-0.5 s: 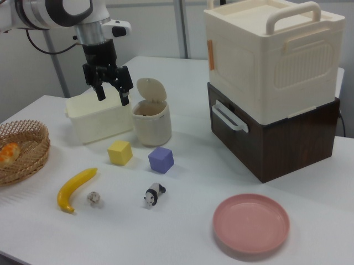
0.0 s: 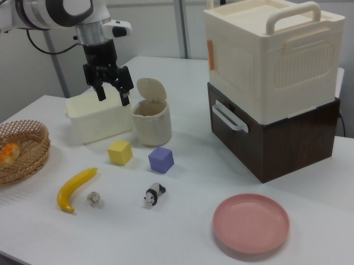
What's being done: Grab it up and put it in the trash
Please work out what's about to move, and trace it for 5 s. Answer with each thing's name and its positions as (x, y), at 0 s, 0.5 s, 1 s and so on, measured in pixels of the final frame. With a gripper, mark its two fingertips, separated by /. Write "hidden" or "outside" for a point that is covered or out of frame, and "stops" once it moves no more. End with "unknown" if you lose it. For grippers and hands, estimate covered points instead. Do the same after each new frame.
crumpled paper ball: (93, 198) (93, 198) (93, 198) (93, 198) (93, 198) (93, 198) (93, 198) (93, 198) (98, 189) (109, 168) (120, 147)
gripper: (126, 105)/(104, 101) (126, 105)/(104, 101) (126, 107)/(104, 102) (127, 106)/(105, 102) (129, 109)/(106, 105) (128, 116)/(105, 112) (117, 148)/(95, 145) (109, 184)/(86, 180) (102, 202)/(87, 201) (100, 195)/(95, 195) (121, 156)/(116, 155)

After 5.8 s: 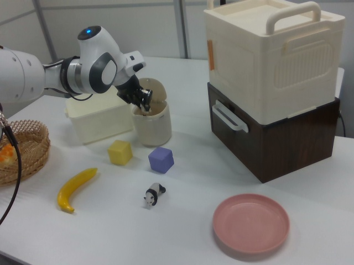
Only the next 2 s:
gripper: (149, 109)/(144, 109) (153, 102)/(143, 101) (155, 101)/(139, 99) (143, 108)/(124, 105) (122, 105)/(100, 102)

